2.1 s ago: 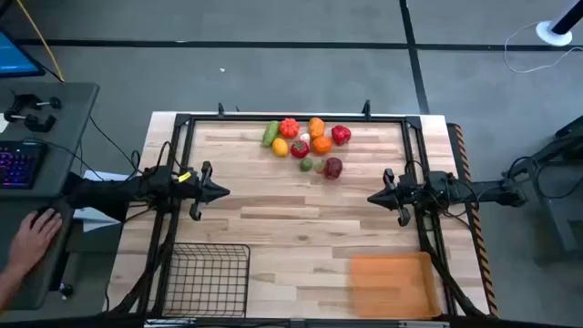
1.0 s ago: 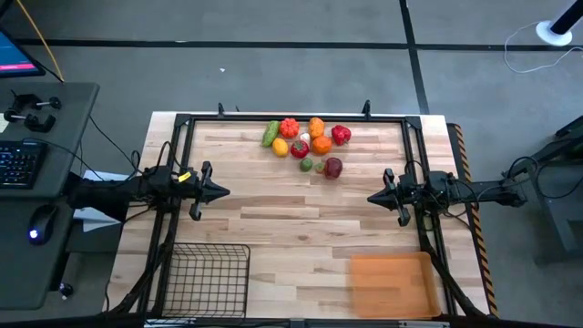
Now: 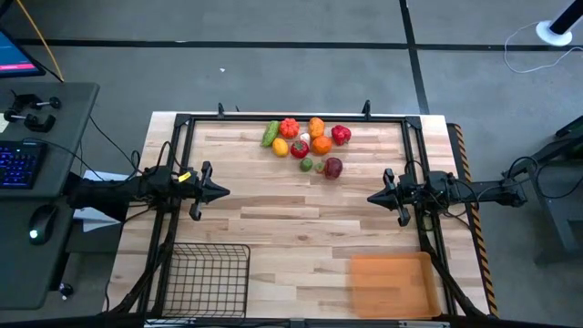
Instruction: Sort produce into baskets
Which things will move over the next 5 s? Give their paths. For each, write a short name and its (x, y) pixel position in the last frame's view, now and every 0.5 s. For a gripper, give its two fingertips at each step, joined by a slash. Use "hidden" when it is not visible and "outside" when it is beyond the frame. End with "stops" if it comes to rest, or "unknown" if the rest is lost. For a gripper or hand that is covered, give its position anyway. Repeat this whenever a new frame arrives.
robot's left gripper: (230, 193)/(230, 193) (230, 193)/(230, 193) (218, 161)/(218, 161) (249, 138)/(249, 138) (269, 126)/(269, 126) (277, 112)/(281, 115) (272, 112)/(283, 122) (263, 115)/(277, 123) (277, 100)/(292, 108) (274, 135)/(288, 146) (266, 127)/(281, 134)

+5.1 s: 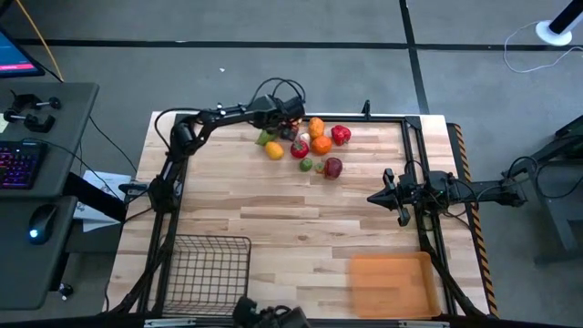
yellow lemon: (274, 150) (275, 153) (275, 156) (272, 160) (274, 159) (274, 159) (274, 159) (274, 159) (273, 163) stops
black wire basket: (205, 274) (204, 270) (202, 266) (202, 265) stops
robot's left gripper: (266, 126)/(281, 132) (266, 124)/(278, 135) (263, 129)/(273, 142) (264, 126)/(275, 138) (265, 128)/(276, 141) (268, 127)/(278, 140) (258, 132)/(270, 144) (261, 137)/(273, 147) (265, 131)/(277, 140) (262, 133)/(274, 140) (258, 126)/(263, 129)

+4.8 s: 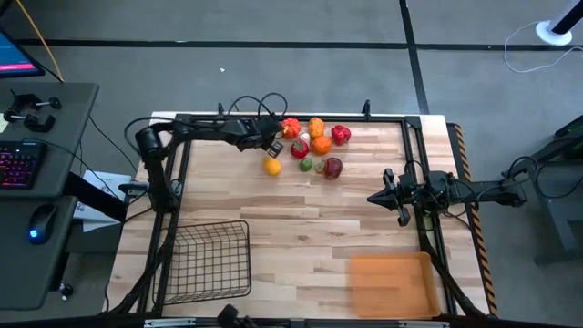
green cucumber: hidden (254, 180) (222, 234) (206, 269) (201, 280) stops
robot's left gripper: (264, 134)/(268, 138) (253, 163)/(255, 168) (209, 242)/(213, 248) (201, 242)/(201, 257) (267, 151)/(273, 165) (295, 115)/(303, 121) (275, 87)/(281, 91) (246, 107)/(254, 116) (238, 114)/(246, 125) (238, 114)/(246, 124) (242, 123)/(249, 133)
robot's right gripper: (367, 200)/(367, 200) (367, 200)/(367, 200) (367, 200)/(367, 200) (367, 200)/(367, 200) (367, 200)/(367, 200) (385, 159)/(385, 159) (364, 137)/(364, 137) (331, 121)/(345, 116) (338, 155)/(355, 151) (330, 163)/(347, 163) (328, 168)/(345, 169)

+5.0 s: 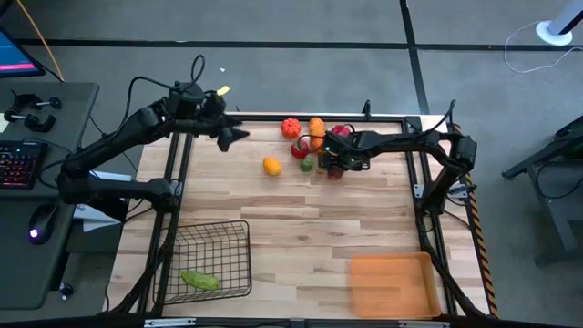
dark red apple: (335, 169) (344, 169) (356, 195) (370, 240) (385, 284) (377, 294) (365, 291) stops
robot's left gripper: (242, 123)/(249, 133) (244, 142)/(247, 152) (255, 137)/(261, 148) (266, 135)/(271, 148) (266, 134)/(271, 147) (266, 134)/(271, 147) (263, 130)/(269, 141) stops
robot's right gripper: (328, 168)/(345, 169) (333, 172)/(347, 169) (360, 222)/(368, 213) (378, 282)/(393, 271) (377, 295)/(389, 282) (384, 293)/(400, 277) (352, 185)/(371, 179) (342, 133)/(362, 131) (334, 127)/(351, 119) (333, 143)/(349, 133) (342, 149)/(351, 140)

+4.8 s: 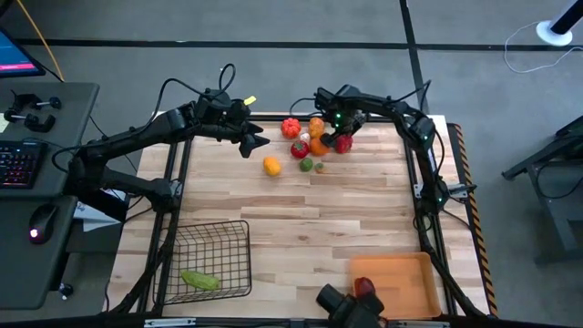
red bell pepper: (343, 142) (353, 130) (310, 165) (268, 199) (238, 226) (236, 226) (236, 227) (207, 267) (210, 256) stops
robot's left gripper: (263, 131)/(269, 141) (260, 133)/(265, 144) (257, 143)/(262, 154) (259, 143)/(264, 152) (250, 142)/(254, 155) (235, 131)/(238, 143) (233, 125)/(237, 135) (232, 122)/(238, 131) (248, 130)/(255, 140) (265, 151)/(260, 166) (277, 155)/(270, 168)
robot's right gripper: (336, 148)/(350, 139) (349, 136)/(359, 126) (335, 153)/(344, 140) (265, 212)/(262, 197) (238, 234)/(240, 221) (234, 232)/(237, 218) (235, 234)/(236, 217) (238, 236)/(237, 214) (300, 186)/(302, 164) (339, 199)/(347, 189) (336, 208)/(343, 196)

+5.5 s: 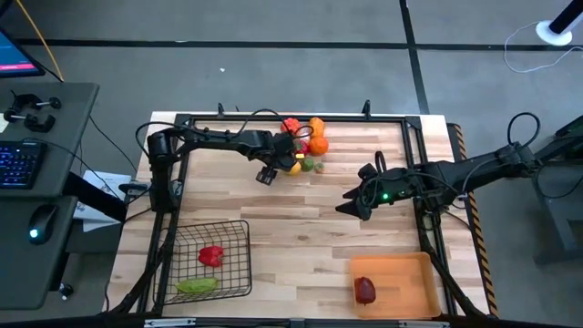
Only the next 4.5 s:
yellow lemon: (291, 166) hidden hidden hidden hidden (331, 200) (342, 231) (350, 242) (358, 249) (366, 262)
robot's left gripper: (283, 157)/(278, 170) (285, 154)/(281, 168) (297, 164)/(289, 176) (297, 160)/(291, 173) (290, 160)/(288, 169) (331, 181)/(331, 193) (353, 233)/(351, 247) (357, 233)/(356, 247) (377, 248)/(374, 262) (377, 261)/(376, 275)
robot's right gripper: (336, 209)/(343, 197) (336, 208)/(343, 197) (336, 208)/(343, 197) (336, 208)/(343, 198) (336, 208)/(343, 197) (343, 186)/(345, 168) (352, 178)/(351, 155) stops

